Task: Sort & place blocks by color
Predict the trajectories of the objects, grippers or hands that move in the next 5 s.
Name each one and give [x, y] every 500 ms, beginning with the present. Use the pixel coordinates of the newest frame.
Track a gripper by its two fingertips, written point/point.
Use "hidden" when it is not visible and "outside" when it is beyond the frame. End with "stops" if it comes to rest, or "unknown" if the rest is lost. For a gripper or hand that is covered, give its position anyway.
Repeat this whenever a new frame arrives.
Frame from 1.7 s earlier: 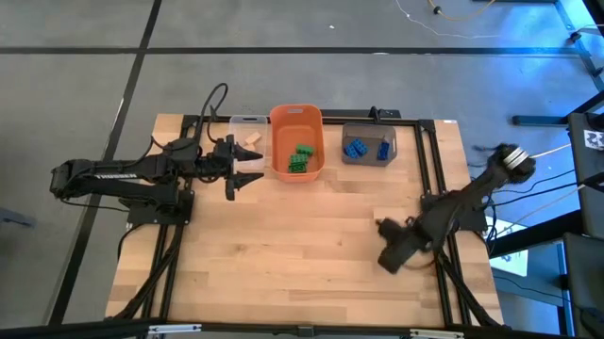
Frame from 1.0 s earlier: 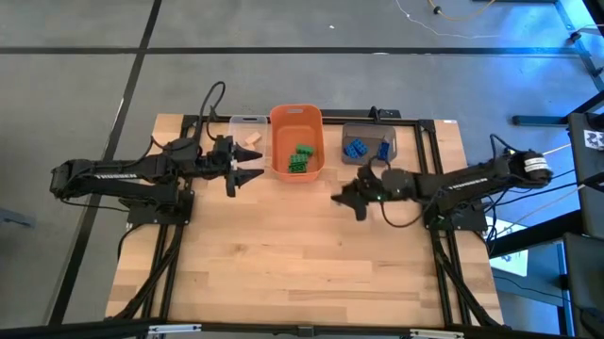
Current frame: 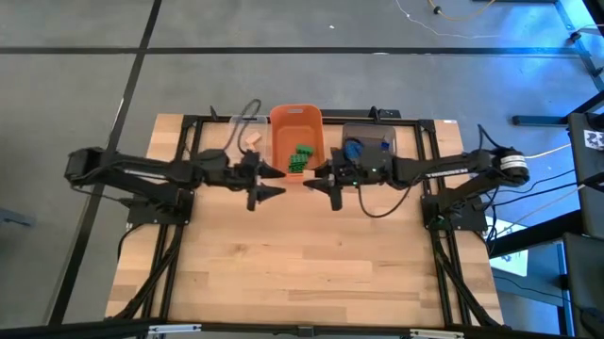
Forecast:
tan wooden block: [309, 175] [299, 174] [295, 175] [285, 169] [248, 149] [249, 149] [248, 125] hidden hidden hidden hidden
robot's left gripper: [285, 176]/[285, 189] [298, 178]/[299, 192] [301, 181]/[301, 190] [296, 180]/[296, 185] [253, 146]/[254, 152] [247, 146]/[248, 152] [251, 133]/[255, 137] [248, 137]/[254, 139] [243, 136]/[253, 140] [250, 124]/[264, 129] [261, 119]/[269, 131]
robot's right gripper: [304, 183]/[305, 176] [293, 181]/[293, 174] [291, 184]/[291, 176] [298, 183]/[299, 168] [333, 186]/[336, 168] [337, 177]/[335, 160] stops

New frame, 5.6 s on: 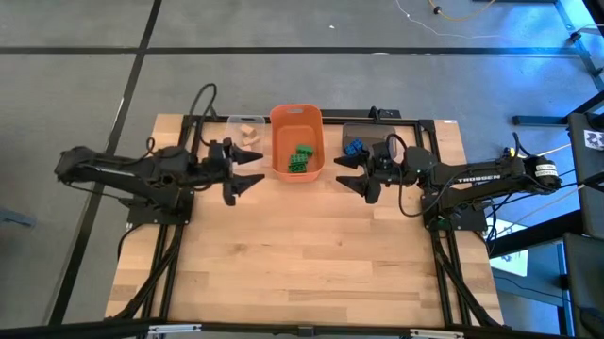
robot's left gripper: [263, 156]/[265, 175] [246, 167]/[246, 168] [235, 178]/[235, 178] [240, 186]/[240, 186] stops
robot's right gripper: [336, 178]/[334, 161] [336, 178]/[334, 161] [337, 178]/[334, 161] [338, 176]/[334, 161] [353, 177]/[352, 173] [386, 175]/[386, 175] [386, 181]/[386, 181] [383, 175]/[383, 175] [378, 185]/[378, 185] [377, 194]/[377, 193] [377, 194]/[377, 193]

